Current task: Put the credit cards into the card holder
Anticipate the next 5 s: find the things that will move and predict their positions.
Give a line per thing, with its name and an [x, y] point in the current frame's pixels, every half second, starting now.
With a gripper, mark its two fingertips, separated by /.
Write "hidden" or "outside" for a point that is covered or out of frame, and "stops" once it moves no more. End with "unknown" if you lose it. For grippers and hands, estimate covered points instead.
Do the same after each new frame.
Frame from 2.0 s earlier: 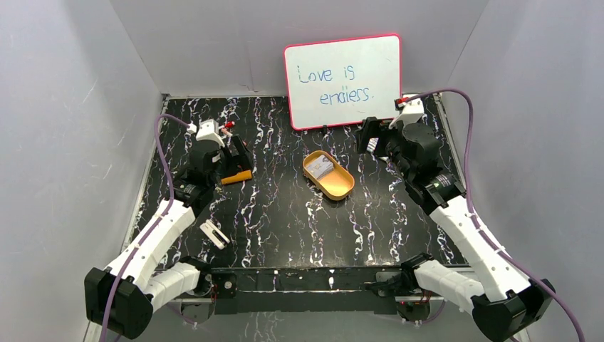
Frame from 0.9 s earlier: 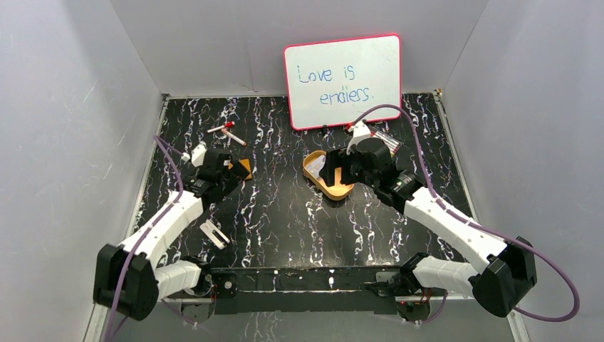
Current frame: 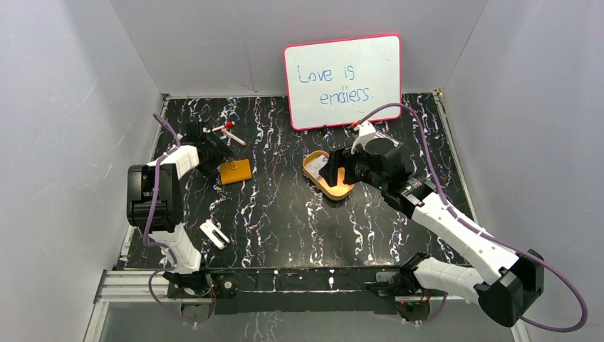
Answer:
orange card holder: [236, 171] [262, 172] [280, 200] [284, 210] [288, 219] [282, 223] [283, 225] stops
robot's left gripper: [219, 172]/[232, 157] [247, 177]/[250, 175] [267, 195]/[268, 195] [264, 200]/[280, 197] [252, 211]/[267, 201] [258, 222]/[269, 212] [265, 223]/[273, 217] [270, 217]/[273, 215] stops
robot's right gripper: [320, 171]/[343, 164] [321, 176]/[343, 168] [308, 193]/[328, 184] [297, 202]/[314, 192] [289, 210]/[305, 202] [287, 226]/[299, 220] [290, 237]/[305, 230] [285, 221]/[295, 216] [279, 221]/[289, 215] [282, 222]/[289, 218] [286, 219]/[286, 219]

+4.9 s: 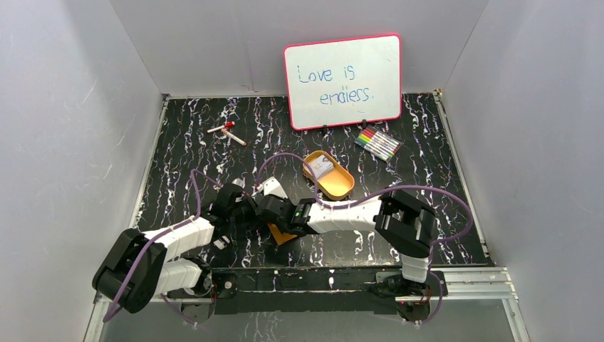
orange card holder: [282, 228] [285, 229] [284, 230] [294, 228] [294, 232] [306, 232] [317, 232] stops
robot's left gripper: [271, 219]/[272, 218] [272, 220]/[272, 219] [271, 220]/[272, 219] [262, 209]/[277, 200] [260, 223]/[274, 214] [266, 226]/[279, 217] [272, 224]/[285, 216] stops
robot's right gripper: [285, 219]/[285, 219] [289, 218]/[289, 218] [301, 216]/[301, 216] [296, 212]/[296, 212] [308, 216]/[308, 216] [337, 220]/[337, 220] [358, 230]/[358, 230] [356, 226]/[374, 228] [309, 212]/[328, 208] [304, 224]/[329, 218] [315, 228]/[326, 225]

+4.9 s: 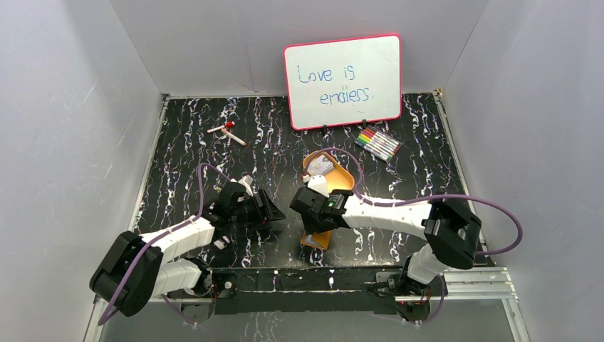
robot's left gripper: [271, 224]/[284, 216] [268, 224]/[281, 216] [260, 222]/[272, 213] [278, 221]/[290, 214] [300, 220]/[314, 218] [307, 225]/[314, 225] [310, 226]/[310, 226] [306, 226]/[307, 226] stops
robot's right gripper: [312, 228]/[327, 224] [322, 223]/[322, 223] [330, 226]/[330, 226] [333, 230]/[333, 230] [332, 229]/[332, 229] [332, 229]/[332, 229] [335, 228]/[336, 228] [334, 224]/[344, 225] [318, 225]/[327, 225] [322, 230]/[332, 231] [320, 233]/[330, 234]

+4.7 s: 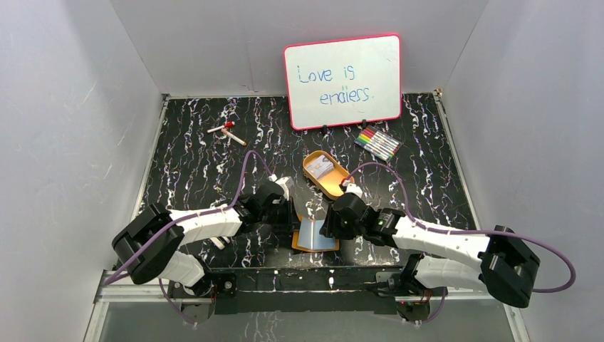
robot's right gripper: [321, 231]/[331, 232] [322, 231]/[333, 232] [322, 234]/[333, 235] [320, 232]/[326, 233] [317, 227]/[325, 228] [317, 225]/[326, 225] [303, 221]/[310, 221] [301, 232]/[311, 232] [296, 228]/[308, 226] [296, 234]/[309, 231] [298, 235]/[305, 234]

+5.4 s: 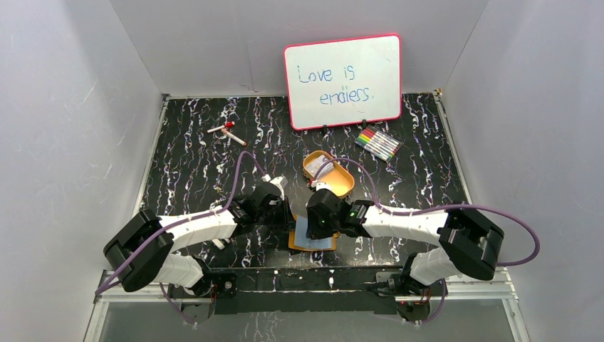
robot's left gripper: [297, 227]/[298, 227] [296, 227]/[297, 227] [294, 228]/[295, 228] [294, 227]/[295, 227] [294, 227]/[295, 227] [294, 227]/[295, 227] [294, 227]/[295, 227] [277, 221]/[294, 220] [293, 213]/[304, 212] [299, 229]/[305, 229] [300, 235]/[307, 236]
robot's right gripper: [308, 235]/[311, 234] [323, 235]/[326, 234] [324, 228]/[335, 226] [291, 235]/[305, 230] [293, 236]/[303, 232] [301, 234]/[307, 232] [312, 233]/[314, 232] stops

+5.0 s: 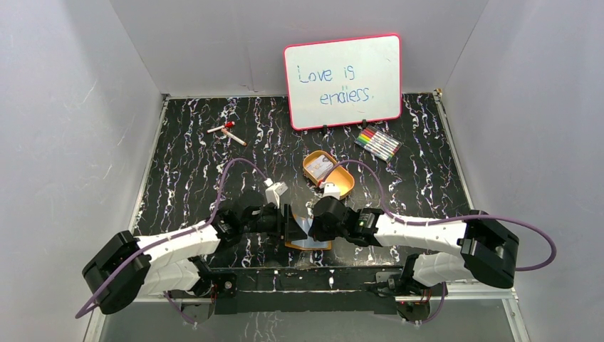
orange card holder: [310, 233] [310, 234] [310, 234] [310, 234] [310, 234] [309, 231] [305, 230] [302, 229] [298, 228] [294, 227] [295, 224]
robot's left gripper: [300, 235]/[307, 236] [299, 238]/[306, 240] [302, 240]/[305, 241] [305, 239]/[309, 240] [307, 239]/[307, 240] [301, 236]/[302, 236] [286, 233]/[287, 233] [288, 209]/[302, 210] [294, 230]/[295, 230] [283, 233]/[284, 233] [281, 225]/[282, 225]
robot's right gripper: [310, 233]/[310, 233] [308, 232]/[308, 232] [308, 232]/[308, 232] [307, 231]/[307, 231] [307, 232]/[313, 232] [312, 230]/[325, 229] [307, 233]/[316, 231] [310, 235]/[319, 234] [314, 235]/[322, 234] [308, 223]/[316, 223] [306, 211]/[318, 208]

